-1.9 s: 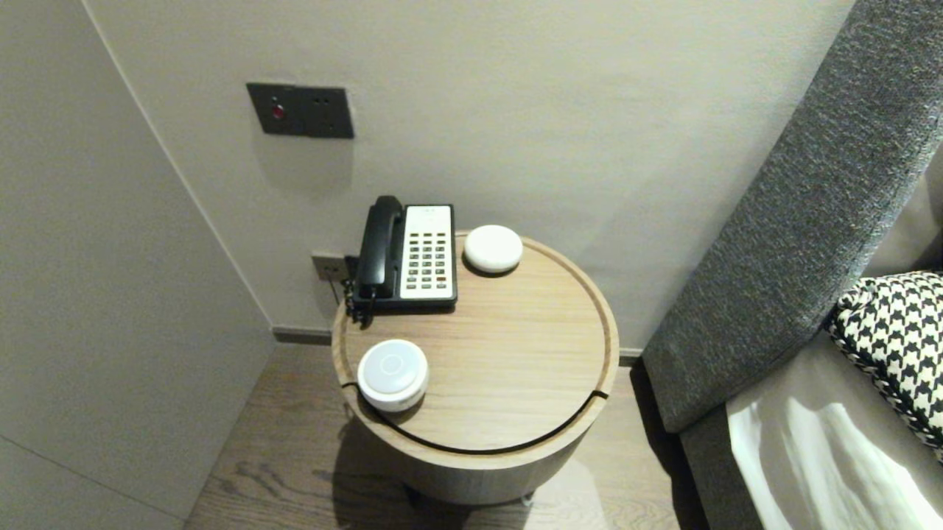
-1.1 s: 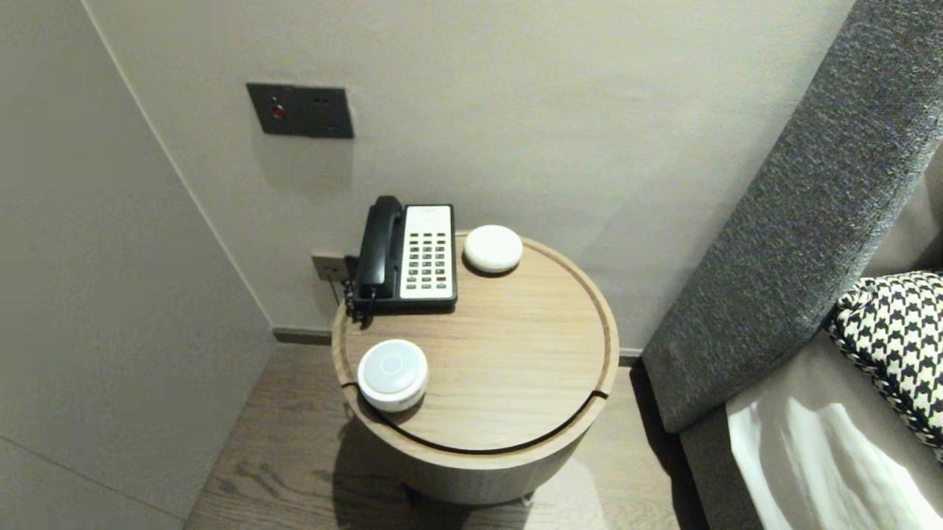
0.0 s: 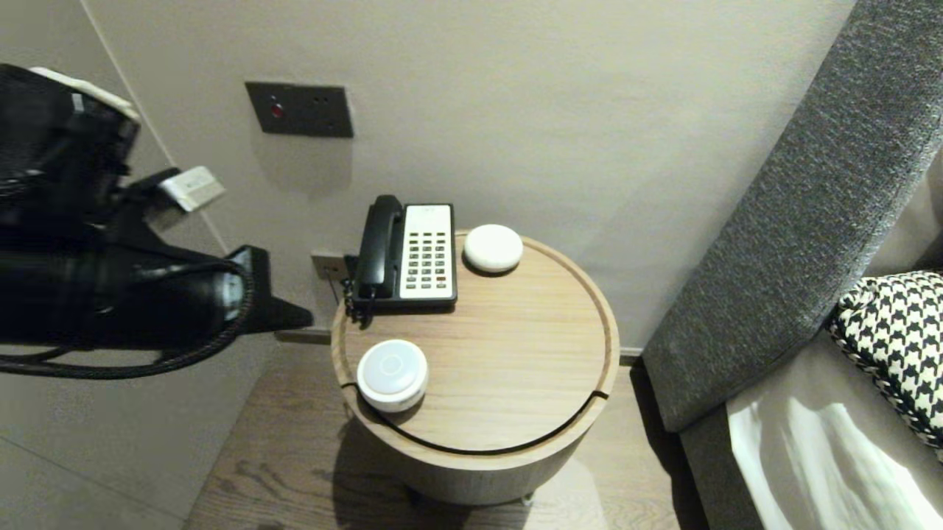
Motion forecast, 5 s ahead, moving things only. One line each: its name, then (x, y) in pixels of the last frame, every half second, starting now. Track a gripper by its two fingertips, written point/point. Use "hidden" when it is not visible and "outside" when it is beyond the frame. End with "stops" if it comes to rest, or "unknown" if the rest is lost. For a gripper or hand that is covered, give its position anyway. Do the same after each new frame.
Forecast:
robot's left gripper: (310, 322)/(312, 322) (453, 314)/(455, 313) (486, 353)/(487, 352) (486, 383)/(487, 383) (496, 394)/(498, 394) (515, 410)/(517, 410) (518, 426)/(519, 426) (513, 445)/(514, 445) (499, 410)/(501, 410) (454, 402)/(456, 403) (452, 411)/(454, 412)

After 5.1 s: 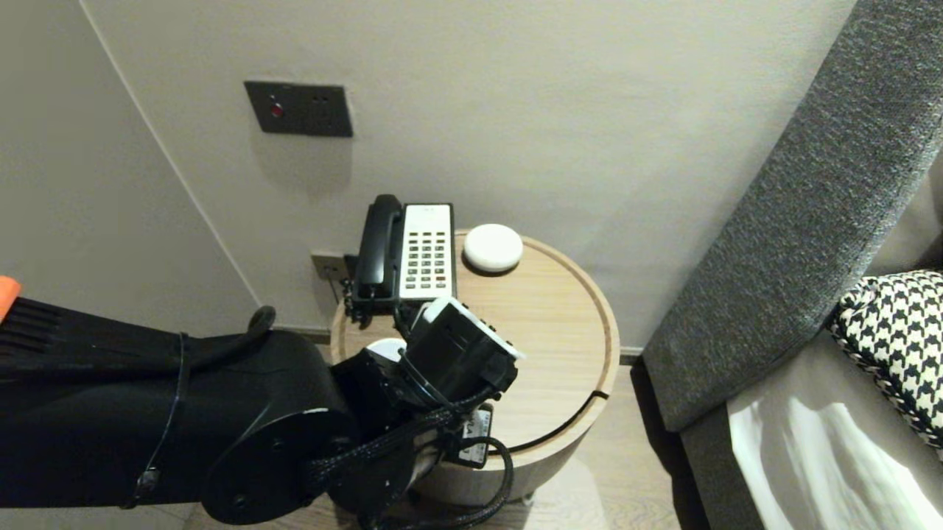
curved wooden drawer: (474, 427) (474, 428) (474, 437) (474, 455) (474, 476) (474, 491) (474, 501) (474, 512) (474, 518) stops
robot's left gripper: (453, 413)/(454, 414) (447, 436)/(449, 436) (443, 457)/(445, 457) (438, 481)/(439, 482) (414, 523)/(415, 523) outside (391, 504)/(393, 504) (379, 529)/outside outside outside outside

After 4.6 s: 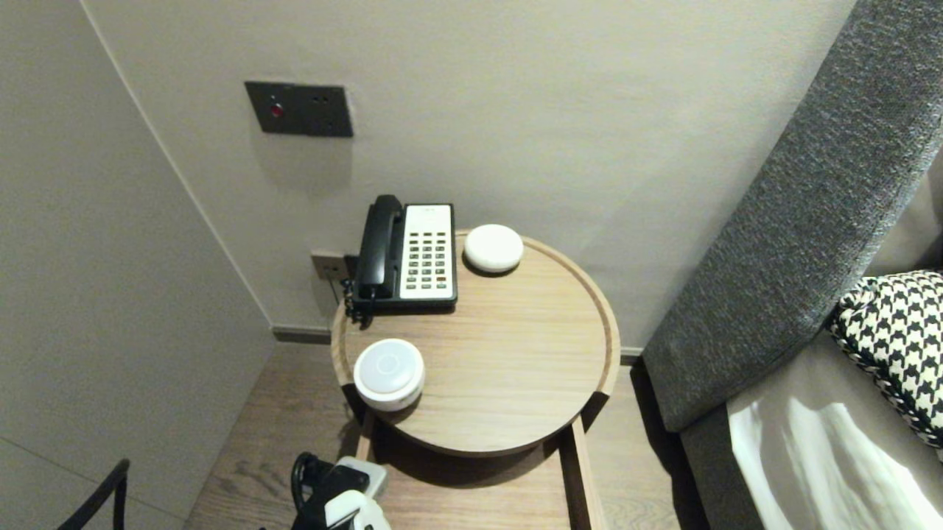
robot's left gripper: outside (368, 512)/(370, 512) (312, 357)/(314, 357) (308, 332)/(310, 332) (325, 340)/(370, 340) (336, 350)/(406, 356) (341, 348)/(417, 357) (349, 355)/(426, 364) (350, 357)/(428, 367) (352, 364)/(431, 375) (358, 371)/(436, 382)

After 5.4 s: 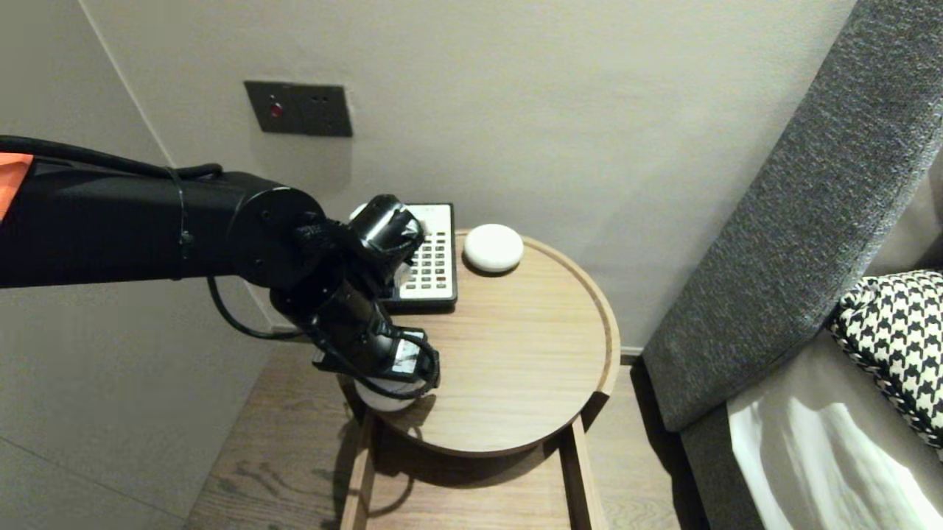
robot's left gripper: (360, 371)/(438, 383) (367, 368)/(443, 379) (370, 374)/(430, 383) (366, 375)/(429, 385) (388, 444)/(460, 472) (382, 521)/outside outside (411, 529)/outside outside outside outside

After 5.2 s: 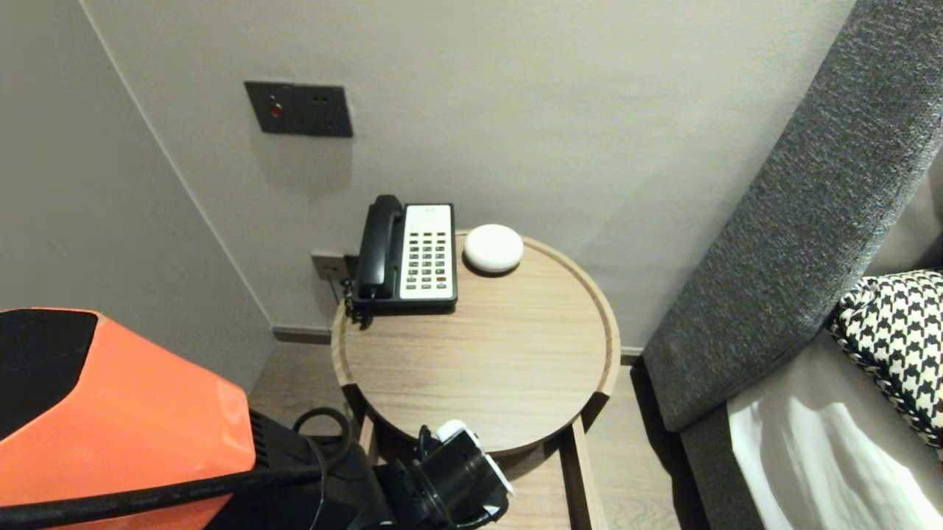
robot's left gripper: outside outside outside (409, 507)/outside (378, 459)/(452, 487) outside outside outside outside outside outside

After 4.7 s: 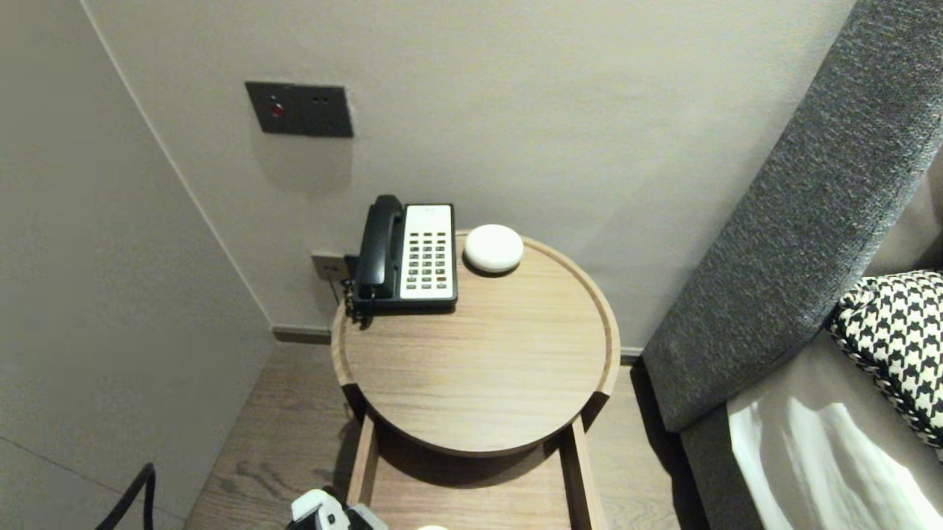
white cylindrical device: (432, 529) (433, 513) (435, 495) (437, 464) (438, 443) (438, 437) hidden hidden hidden hidden hidden
curved wooden drawer: (474, 526) (475, 510) (476, 493) (476, 467) (476, 450) (475, 437) (474, 427) stops
robot's left gripper: outside outside outside (378, 509)/(380, 510) (388, 486)/(389, 486) (384, 465)/(385, 465) (385, 450)/(386, 450) (373, 468)/(374, 469) (349, 500)/(350, 501) (320, 484)/(321, 484) (249, 431)/(250, 431)

